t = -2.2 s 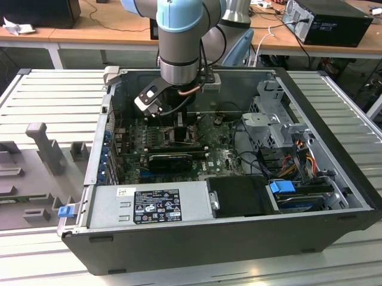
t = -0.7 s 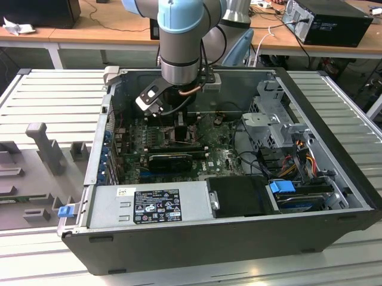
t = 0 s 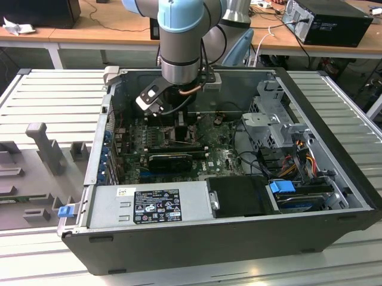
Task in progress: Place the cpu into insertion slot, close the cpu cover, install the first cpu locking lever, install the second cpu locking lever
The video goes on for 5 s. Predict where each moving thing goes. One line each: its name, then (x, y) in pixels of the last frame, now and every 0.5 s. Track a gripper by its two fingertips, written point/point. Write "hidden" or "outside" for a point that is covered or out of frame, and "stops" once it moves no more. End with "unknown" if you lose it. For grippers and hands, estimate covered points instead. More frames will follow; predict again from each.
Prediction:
gripper: (180, 143)/(179, 131) (179, 143)/(178, 131) (179, 143)/(178, 131) (179, 143)/(178, 131) (180, 144)/(178, 129) (180, 139)/(178, 127) (179, 135)/(179, 131) (179, 132)/(179, 132) (179, 131)/(179, 131) stops

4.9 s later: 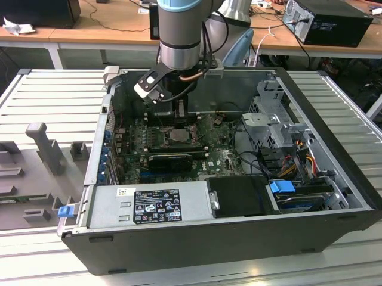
gripper: (179, 129)/(179, 129) (182, 129)/(182, 128) (186, 128)/(186, 128) (187, 127)/(186, 127) (189, 127)/(189, 127) (191, 125)/(191, 125) (192, 121)/(192, 121) (193, 119)/(193, 119) (195, 117)/(195, 117) (206, 117)/(206, 117) (212, 118)/(212, 118)

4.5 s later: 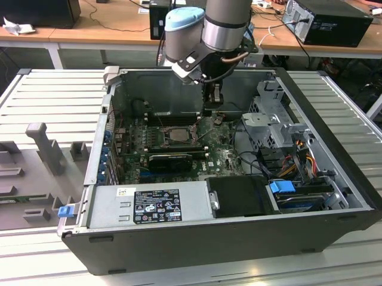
gripper: (206, 117)/(206, 117) (212, 118)/(212, 118) (216, 120)/(216, 119) (218, 120)/(218, 120) (218, 123)/(218, 123) (217, 124)/(217, 124) (216, 124)/(216, 124) (215, 124)/(215, 124) (214, 124)/(214, 124) stops

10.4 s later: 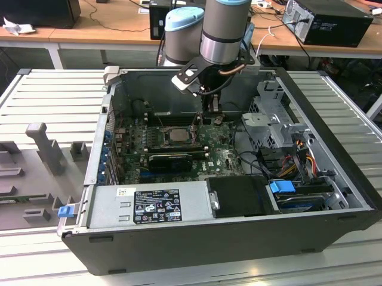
metal CPU socket cover: (196, 126) (195, 126) (195, 126) (195, 126) (195, 126) (195, 126) (194, 126) (193, 126) (185, 132) (180, 135) (180, 135)
gripper: (206, 124)/(205, 124) (205, 124)/(205, 124) (205, 124)/(205, 124) (204, 124)/(204, 124) (204, 124)/(204, 124) (203, 124)/(203, 124) (203, 124)/(203, 124) (201, 125)/(201, 124) (193, 125)/(193, 125) (186, 129)/(186, 129) (182, 129)/(182, 129)

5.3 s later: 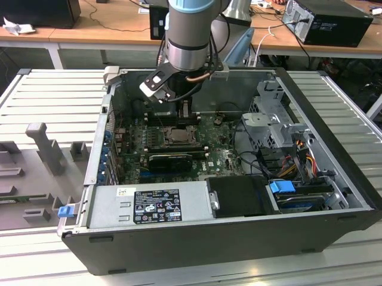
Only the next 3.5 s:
gripper: (181, 129)/(181, 129) (180, 129)/(180, 129) (180, 128)/(180, 128) (180, 128)/(180, 128) (180, 127)/(180, 127) (180, 124)/(180, 124) (180, 121)/(180, 121) (180, 118)/(180, 118)

